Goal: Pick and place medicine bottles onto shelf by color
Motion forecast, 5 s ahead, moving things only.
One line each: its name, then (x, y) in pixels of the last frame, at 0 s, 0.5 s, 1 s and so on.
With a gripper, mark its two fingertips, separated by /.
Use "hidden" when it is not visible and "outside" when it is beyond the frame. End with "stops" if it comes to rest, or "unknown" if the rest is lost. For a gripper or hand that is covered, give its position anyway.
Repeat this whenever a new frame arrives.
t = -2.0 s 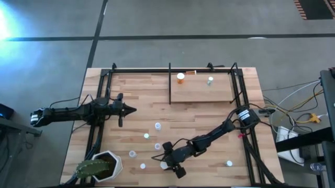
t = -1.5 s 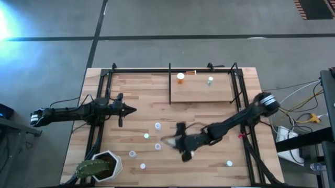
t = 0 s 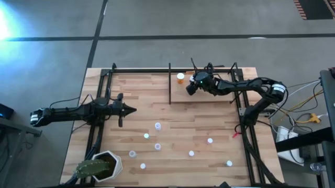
small pink bottle: (209, 141) (209, 141) (209, 141) (209, 141) (209, 141) (209, 134) (209, 118) hidden hidden hidden hidden
robot's right gripper: (191, 80)/(195, 77) (191, 78)/(198, 73) (195, 98)/(199, 92) (213, 137)/(213, 129) (212, 145)/(211, 136) (209, 146)/(209, 140) (206, 138)/(206, 134) (212, 91)/(215, 88) (217, 81)/(220, 79) (218, 80)/(221, 78) (218, 77)/(223, 74)

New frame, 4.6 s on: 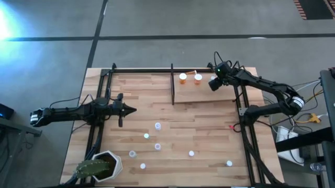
robot's right gripper: (218, 80)/(222, 77) (218, 75)/(224, 72) (208, 88)/(212, 84) (202, 134)/(201, 128) (198, 151)/(196, 144) (190, 159)/(187, 151) (189, 154)/(188, 151) (184, 120)/(185, 117) (184, 88)/(186, 86) (182, 87)/(185, 83) (181, 85)/(184, 79)

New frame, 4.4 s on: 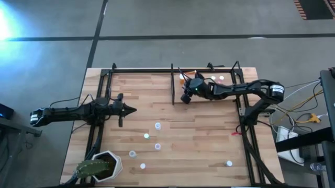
pale blue bottle: (158, 126) (158, 126) (158, 126) (158, 126) (158, 126) (158, 126) (158, 126) (158, 126) (158, 126) (163, 127) (175, 122)
robot's left gripper: (137, 111)/(137, 111) (137, 111)/(137, 111) (137, 111)/(137, 111) (137, 111)/(137, 111) (136, 108)/(136, 108) (131, 102)/(131, 102) (151, 116)/(151, 116) (158, 123)/(157, 129) (159, 125)/(159, 132) (165, 126)/(166, 129) (185, 125)/(185, 129)
robot's right gripper: (183, 86)/(185, 83) (180, 86)/(184, 81) (183, 99)/(186, 93) (186, 134)/(186, 128) (188, 142)/(189, 136) (190, 138)/(192, 133) (191, 132)/(193, 128) (192, 133)/(194, 129) (192, 134)/(194, 131) (198, 141)/(199, 138) (206, 144)/(207, 141)

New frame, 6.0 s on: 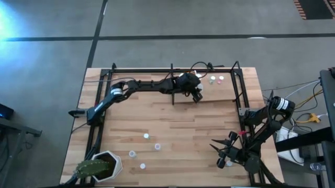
robot's left gripper: (198, 85)/(201, 88) (196, 84)/(198, 87) (195, 84)/(198, 88) (196, 82)/(200, 87) (196, 112)/(196, 121) (183, 131)/(184, 140) (182, 129)/(183, 137) stops
robot's right gripper: (210, 144)/(212, 140) (210, 143)/(212, 140) (210, 143)/(212, 140) (210, 143)/(212, 140) (211, 144)/(212, 140) (212, 152)/(213, 147) (213, 158)/(212, 154) (235, 164)/(234, 156) (232, 167)/(230, 160) (230, 166)/(229, 162) (223, 162)/(223, 158)

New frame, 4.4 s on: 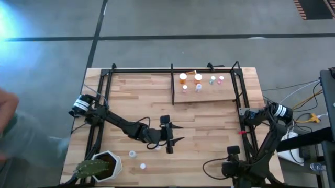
pale blue bottle: (158, 147) (158, 147) (158, 147) (158, 147) (158, 147) (158, 147) (158, 147) (158, 147) (158, 147) (158, 147) (181, 139)
robot's left gripper: (183, 127)/(185, 136) (183, 127)/(185, 136) (183, 127)/(185, 136) (183, 128)/(185, 136) (183, 128)/(185, 136) (183, 128)/(184, 137) (182, 129)/(183, 138) (165, 140)/(165, 149) (159, 143)/(158, 151) (161, 146)/(161, 152) (182, 139)/(182, 144)
robot's right gripper: (229, 167)/(228, 162) (228, 165)/(227, 161) (207, 123)/(208, 119) (220, 87)/(222, 85) (221, 88)/(223, 85) (220, 84)/(225, 79) (211, 94)/(215, 89) (200, 132)/(200, 125) (203, 151)/(202, 143) (205, 158)/(204, 150) (216, 171)/(215, 162)

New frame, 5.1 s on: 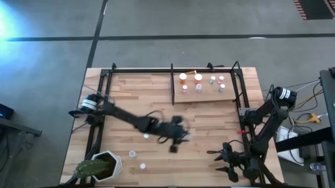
pale blue bottle: (187, 137) (210, 100) (208, 98) (207, 97) (206, 95) (205, 91) (206, 91) stops
robot's left gripper: (191, 133)/(191, 138) (212, 96)/(213, 100) (210, 93)/(211, 97) (208, 92)/(210, 97) (208, 90)/(210, 94) (205, 87)/(207, 91) (207, 87)/(209, 93) (209, 84)/(211, 91) (198, 103)/(200, 112) (179, 117)/(181, 125) (174, 117)/(177, 125)
robot's right gripper: (216, 170)/(215, 162) (214, 165)/(214, 158) (213, 163)/(213, 156) (212, 163)/(213, 155) (212, 162)/(213, 155) (212, 162)/(212, 155) (211, 161)/(212, 154) (210, 158)/(211, 150) (201, 137)/(203, 133) (201, 117)/(201, 117) (203, 103)/(203, 103)

